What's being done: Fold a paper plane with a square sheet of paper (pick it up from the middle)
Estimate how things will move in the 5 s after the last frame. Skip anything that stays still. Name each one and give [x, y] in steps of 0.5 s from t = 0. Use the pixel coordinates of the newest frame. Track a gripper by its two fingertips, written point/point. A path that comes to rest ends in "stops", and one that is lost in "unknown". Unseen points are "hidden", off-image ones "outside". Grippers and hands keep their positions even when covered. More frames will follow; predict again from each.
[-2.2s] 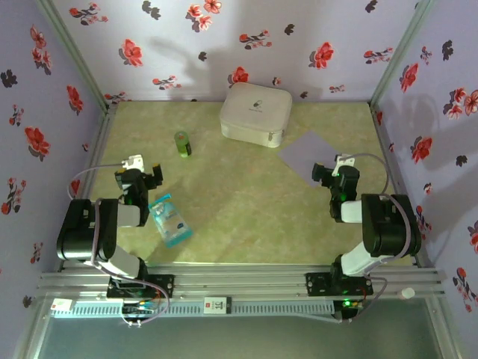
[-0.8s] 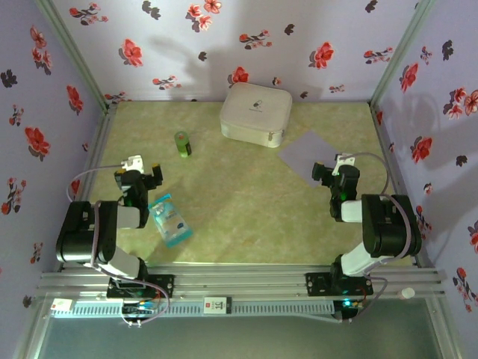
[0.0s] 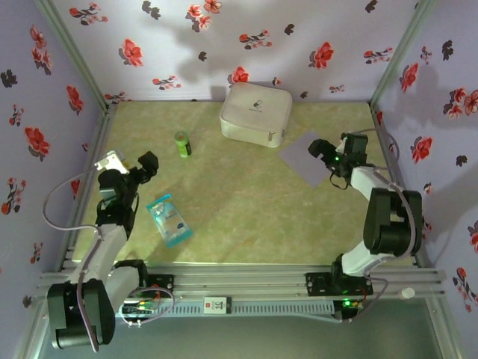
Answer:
purple square paper sheet: [310, 158] [306, 161] [296, 169] [265, 191] [257, 202] [254, 205] [250, 208] stops
robot's left gripper: [128, 163]/[149, 152] [173, 170]/[192, 163] [169, 176]/[190, 167] [165, 182]/[187, 175] [170, 186]/[191, 179] [175, 186]/[196, 178] [178, 182]/[198, 173] [201, 200]/[219, 194] [238, 204]/[259, 202] [236, 207]/[257, 204] [226, 198]/[246, 194]
robot's right gripper: [312, 148]/[328, 161] [302, 158]/[313, 171] [291, 177]/[306, 184] [262, 205]/[277, 206] [265, 191]/[281, 194] [266, 194]/[281, 199] [258, 202]/[273, 206] [263, 196]/[276, 203] [274, 192]/[286, 201] [280, 197]/[293, 208] [281, 206]/[297, 216]

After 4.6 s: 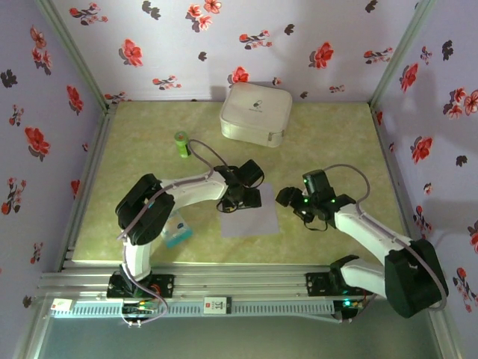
purple square paper sheet: [249, 209] [249, 209] [249, 209] [249, 209] [249, 209] [249, 209] [249, 209] [249, 209] [249, 208] [250, 198] [252, 190]
robot's left gripper: [234, 206]/[254, 203] [228, 194]/[248, 191] [226, 190]/[247, 186] [237, 197]/[258, 195] [234, 204]/[257, 202] [236, 207]/[258, 205] [237, 207]/[258, 205] [238, 207]/[257, 205] [245, 204]/[254, 203] [244, 193]/[253, 192] [247, 188]/[253, 184]
robot's right gripper: [280, 199]/[294, 210] [282, 206]/[298, 216] [285, 191]/[304, 205] [282, 198]/[303, 212] [283, 202]/[305, 214] [283, 203]/[305, 214] [283, 204]/[305, 216] [283, 205]/[306, 216] [289, 196]/[310, 209] [293, 189]/[313, 204] [295, 181]/[312, 197]

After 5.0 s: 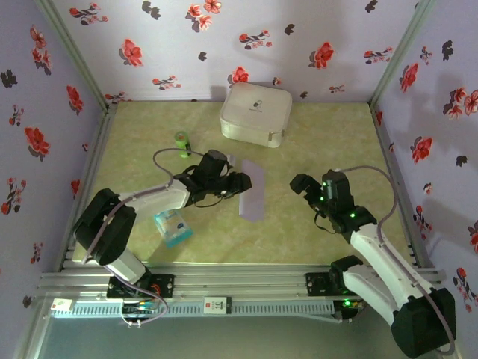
purple square paper sheet: [252, 190] [253, 194] [254, 198] [252, 201] stops
robot's left gripper: [245, 188]/[252, 185] [251, 196]/[256, 192] [248, 200]/[255, 195] [237, 198]/[248, 194] [232, 200]/[243, 196] stops
robot's right gripper: [296, 182]/[313, 198] [289, 185]/[301, 197] [285, 185]/[297, 197] [282, 188]/[294, 200] [272, 189]/[282, 199] [268, 195]/[275, 201] [269, 195]/[275, 200] [265, 197]/[266, 198] [268, 193]/[269, 193] [274, 194]/[275, 195] [276, 197]/[276, 198]

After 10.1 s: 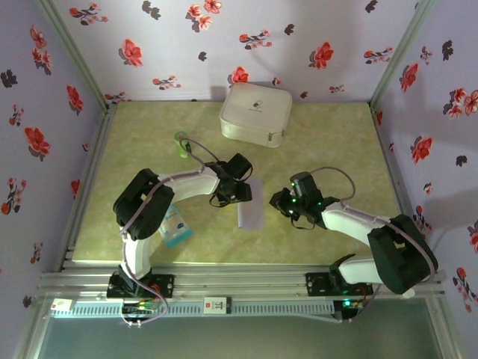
robot's left gripper: [231, 201]/[246, 198] [231, 201]/[246, 198] [231, 201]/[246, 199] [232, 201]/[247, 199] [232, 201]/[247, 199] [232, 201]/[247, 199] [232, 200]/[248, 198] [239, 190]/[245, 188] [252, 197]/[252, 197] [247, 206]/[247, 206] [247, 205]/[247, 205]
robot's right gripper: [272, 202]/[274, 204] [271, 201]/[274, 204] [271, 201]/[274, 204] [271, 201]/[274, 204] [268, 203]/[268, 203] [255, 201]/[255, 201] stops

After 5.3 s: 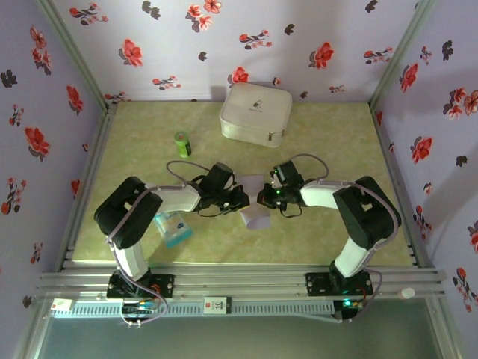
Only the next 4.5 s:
robot's left gripper: [250, 204]/[250, 204] [247, 212]/[247, 212] [248, 210]/[248, 210] [246, 217]/[246, 217] [247, 214]/[247, 213] [248, 223]/[248, 223] [245, 227]/[246, 227] [239, 230]/[240, 230] [244, 193]/[246, 192] [243, 195]/[244, 195]

